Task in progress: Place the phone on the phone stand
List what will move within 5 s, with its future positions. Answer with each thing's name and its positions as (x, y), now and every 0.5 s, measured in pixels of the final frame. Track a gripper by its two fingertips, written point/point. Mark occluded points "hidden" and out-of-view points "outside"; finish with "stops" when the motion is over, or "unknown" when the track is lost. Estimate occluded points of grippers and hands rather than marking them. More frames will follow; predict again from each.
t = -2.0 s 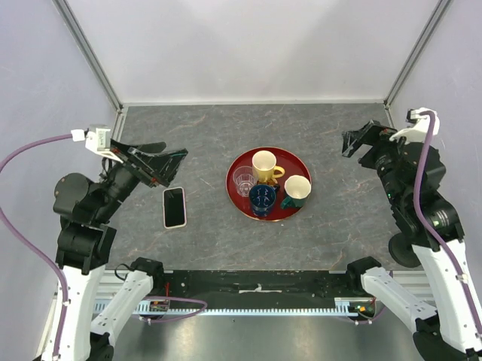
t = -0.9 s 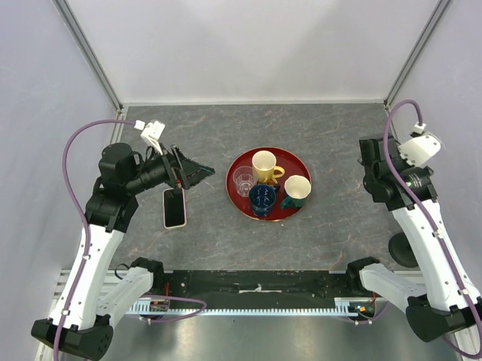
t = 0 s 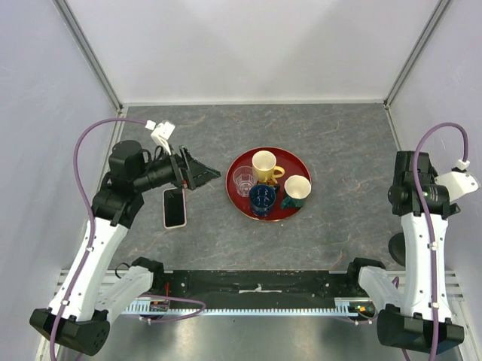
black round-base phone stand: (411, 244) (411, 244) (411, 244) (411, 244) (411, 244) (411, 244) (411, 244) (411, 244) (407, 244) (395, 229) (364, 210)
robot's left gripper: (206, 170)/(219, 173) (211, 173)/(224, 176) (213, 174)/(226, 177) (215, 175)/(228, 178) (216, 175)/(229, 178) (218, 177)/(231, 180) stops
robot's right gripper: (414, 195)/(427, 218) (410, 210)/(419, 231) (413, 210)/(420, 230) (418, 210)/(421, 223) (416, 215)/(416, 215) (420, 185)/(435, 213) (422, 200)/(440, 226) (418, 202)/(435, 223) (426, 208)/(431, 214) (413, 197)/(417, 202) (375, 178)/(380, 181)

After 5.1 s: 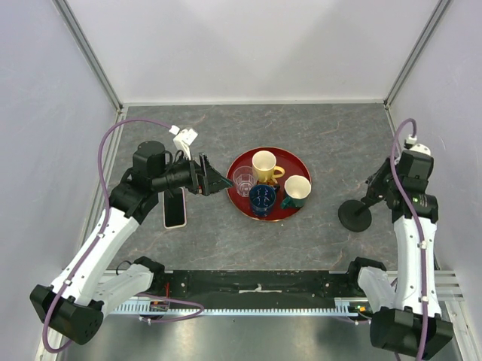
black round-base phone stand: (361, 208) (321, 205) (281, 218) (239, 228) (227, 230) (227, 231) (227, 231) (226, 231) (219, 228) (215, 214) (215, 214)
robot's left gripper: (220, 179)/(232, 183) (218, 180)/(230, 185) (206, 179)/(220, 184) (174, 181)/(189, 189) (176, 190)/(192, 196) (189, 196)/(207, 200) (203, 214)/(218, 216) (199, 213)/(214, 215) (192, 209)/(208, 211) (182, 209)/(200, 208) (161, 197)/(186, 190)
robot's right gripper: (372, 178)/(377, 181) (317, 184)/(322, 182) (275, 220)/(279, 216) (217, 226)/(220, 221) (211, 228)/(216, 213) (224, 236)/(239, 215) (224, 235)/(235, 224) (222, 231)/(228, 225) (218, 221)/(220, 216) (213, 209)/(214, 203) (218, 211)/(227, 188)

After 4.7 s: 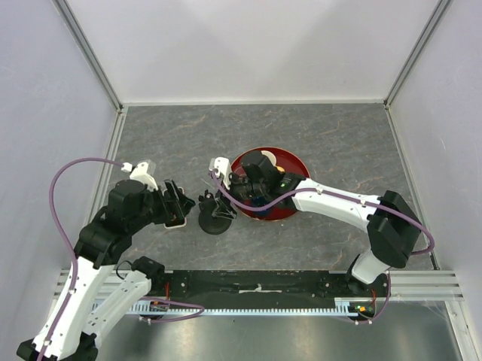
robot's left gripper: (172, 206)/(193, 202) (156, 191)/(180, 181) (162, 207)/(185, 198) (158, 214)/(178, 201) (166, 214)/(184, 200) (170, 212)/(189, 199) (171, 214)/(192, 204) (174, 215)/(189, 208) (172, 215)/(188, 208) (171, 215)/(191, 205) (170, 214)/(190, 204)
robot's right gripper: (213, 214)/(217, 196) (228, 208)/(240, 186) (237, 211)/(248, 188) (243, 216)/(253, 191) (243, 216)/(253, 191) (241, 216)/(251, 192) (240, 213)/(250, 189) (242, 206)/(255, 185) stops

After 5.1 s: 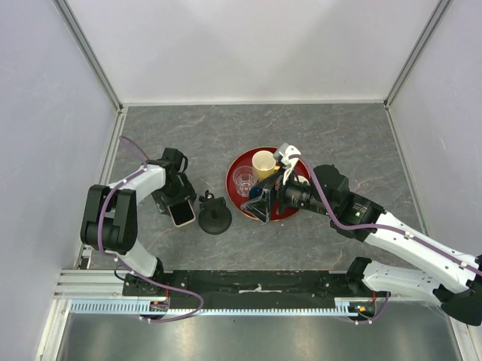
black phone in pale case: (179, 207) (178, 208) (156, 186) (179, 142) (209, 165) (239, 190) (244, 195) (250, 205) (255, 213) (253, 213) (247, 213)
robot's left gripper: (170, 214)/(190, 204) (170, 214)/(187, 205) (146, 189)/(163, 175) (171, 148)/(189, 143) (233, 177)/(249, 192) (236, 183)/(252, 199) (232, 188)/(248, 205) (220, 190)/(235, 212) (250, 217)/(255, 230) (249, 225)/(249, 226) (240, 223)/(241, 224)
robot's right gripper: (242, 205)/(256, 185) (246, 205)/(260, 186) (250, 192)/(271, 179) (255, 187)/(277, 177) (264, 170)/(284, 163) (247, 180)/(257, 176) (248, 182)/(249, 182) (258, 196)/(259, 194) (264, 200)/(264, 198) (255, 211)/(259, 190) (256, 205)/(255, 194)

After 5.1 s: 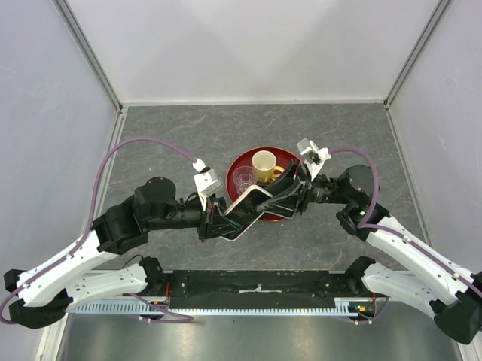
black phone in pale case: (246, 213) (251, 213) (261, 203) (267, 198) (265, 199) (260, 202) (253, 208) (247, 214) (242, 218) (235, 223) (222, 234)
black round-base phone stand: (215, 214) (215, 214) (215, 214) (215, 214) (215, 214) (216, 215) (220, 220) (225, 224) (226, 225) (228, 225) (230, 227)
robot's left gripper: (240, 224)/(241, 225) (246, 230)/(247, 231) (217, 196)/(223, 199) (202, 208)/(205, 209) (201, 209)/(208, 210) (202, 207)/(202, 207) (203, 214)/(203, 214) (205, 211)/(209, 213) (209, 212)/(212, 213) (212, 210)/(212, 210) (213, 214)/(213, 214)
robot's right gripper: (257, 207)/(255, 196) (257, 210)/(256, 209) (270, 192)/(271, 191) (274, 189)/(275, 188) (272, 190)/(273, 189) (264, 196)/(265, 194) (247, 210)/(248, 208) (250, 208)/(250, 206) (249, 209)/(250, 207) (241, 218)/(242, 216) (220, 231)/(220, 229)

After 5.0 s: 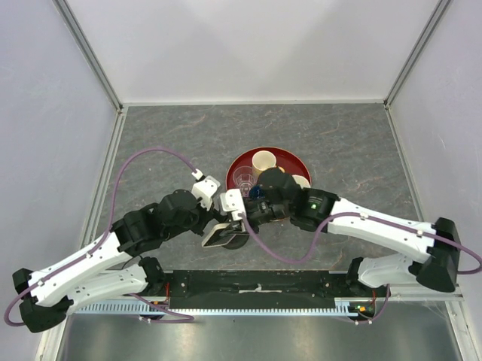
black phone in pale case: (221, 235) (216, 234) (213, 233) (213, 229) (210, 220) (210, 221) hidden (215, 206) (215, 207) (220, 207) (224, 207)
black round-base phone stand: (230, 227) (230, 228) (230, 229) (232, 229) (220, 222) (215, 222) (218, 217) (221, 214) stops
robot's left gripper: (213, 214)/(213, 214) (213, 214)/(213, 214) (214, 216)/(214, 216) (216, 215)/(216, 215) (203, 209)/(203, 209) (198, 206)/(198, 206) (187, 212)/(187, 212) (168, 212)/(172, 211) (179, 208)/(189, 209) (196, 212)/(207, 215) (202, 206)/(217, 213)
robot's right gripper: (220, 231)/(219, 229) (213, 230)/(212, 227) (212, 232)/(211, 229) (215, 227)/(214, 225) (212, 217)/(212, 214) (215, 209)/(217, 208) (203, 212)/(205, 210) (209, 198)/(212, 196) (223, 215)/(237, 203) (240, 204)/(256, 191) (237, 220)/(252, 202)

